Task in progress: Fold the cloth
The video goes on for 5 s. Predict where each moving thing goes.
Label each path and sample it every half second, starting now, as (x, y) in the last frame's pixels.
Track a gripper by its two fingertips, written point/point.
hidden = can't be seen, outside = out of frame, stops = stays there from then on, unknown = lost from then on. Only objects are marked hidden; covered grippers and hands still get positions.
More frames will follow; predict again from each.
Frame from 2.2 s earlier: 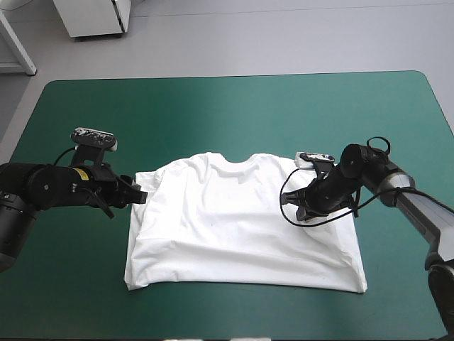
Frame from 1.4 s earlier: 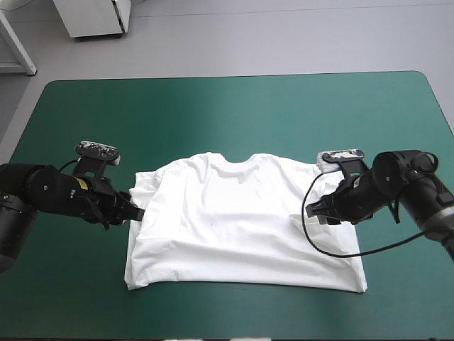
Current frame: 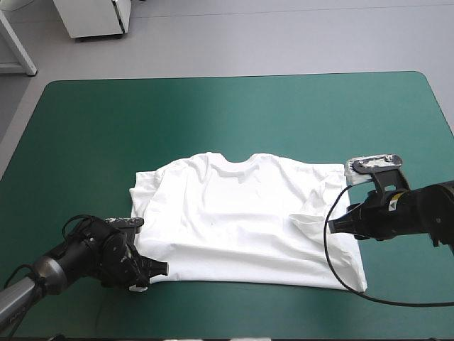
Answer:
white T-shirt: (244, 224) (244, 224) (244, 224) (244, 224) (244, 223) (246, 209) (248, 195) (246, 184) (243, 175) stops
left gripper: (148, 283)/(139, 264) (146, 281)/(144, 278) (146, 281)/(144, 278) (146, 281)/(144, 278) (146, 279)/(144, 275) (151, 244)/(149, 240) (155, 209)/(153, 205) (162, 182)/(160, 179) (170, 161)/(169, 158) (175, 163)/(162, 160) (181, 152)/(165, 146)
right gripper: (356, 237)/(349, 210) (364, 246)/(359, 219) (357, 287)/(353, 263) (356, 293)/(352, 273) (352, 282)/(351, 278) (352, 248)/(351, 244) (352, 215)/(351, 210) (346, 188)/(345, 184) (336, 166)/(336, 162) (331, 168)/(332, 159) (333, 157)/(333, 144)

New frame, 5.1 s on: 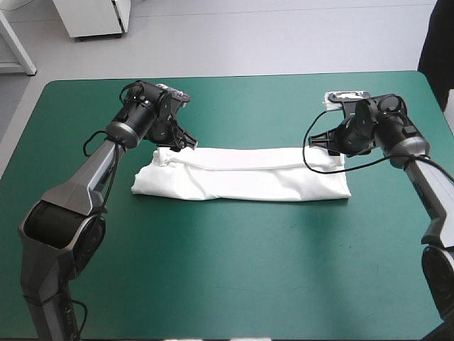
white T-shirt: (243, 174) (243, 174) (243, 174) (243, 174) (243, 174) (243, 174) (243, 174) (239, 169) (235, 164) (231, 160) (225, 159)
left gripper: (182, 150)/(165, 144) (214, 146)/(194, 139) (233, 172)/(229, 169) (240, 182)/(238, 180) (241, 182)/(239, 181) (242, 182)/(240, 181) (243, 183)/(240, 181) (244, 183)/(241, 181) (244, 183)/(241, 181) (243, 182)/(240, 180) (183, 177)/(180, 175)
right gripper: (333, 156)/(333, 142) (340, 156)/(339, 142) (342, 157)/(341, 143) (351, 154)/(350, 139) (342, 163)/(342, 151) (333, 173)/(334, 163) (325, 181)/(326, 174) (313, 167)/(314, 160) (301, 152)/(302, 146) (290, 137)/(290, 133) (277, 137)/(277, 132)

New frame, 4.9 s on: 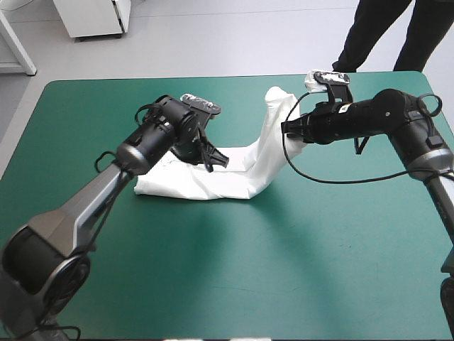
white T-shirt: (228, 160) (212, 158) (197, 167) (195, 170) (193, 174) (192, 176) (192, 176) (192, 176) (192, 176) (206, 176) (297, 172)
left gripper: (198, 163)/(194, 161) (138, 219)/(136, 215) (138, 220)/(136, 215) stops
right gripper: (289, 137)/(289, 133) (240, 137)/(240, 132) (184, 156)/(183, 152) (187, 160)/(185, 152) (189, 164)/(187, 153) (202, 168)/(199, 153) (233, 173)/(230, 158) (232, 180)/(231, 169) (230, 181)/(230, 175) (249, 184)/(248, 179) (341, 180)/(340, 176)

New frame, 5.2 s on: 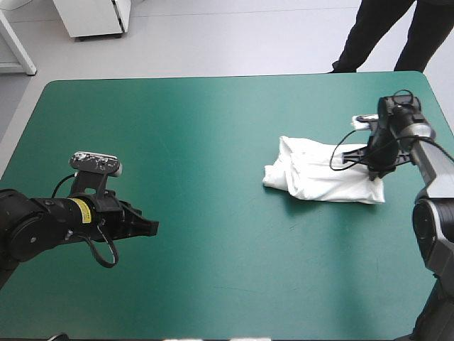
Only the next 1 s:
white T-shirt: (328, 171) (396, 172) (416, 176)
right gripper: (372, 179)/(372, 175) (443, 184)/(443, 180) outside

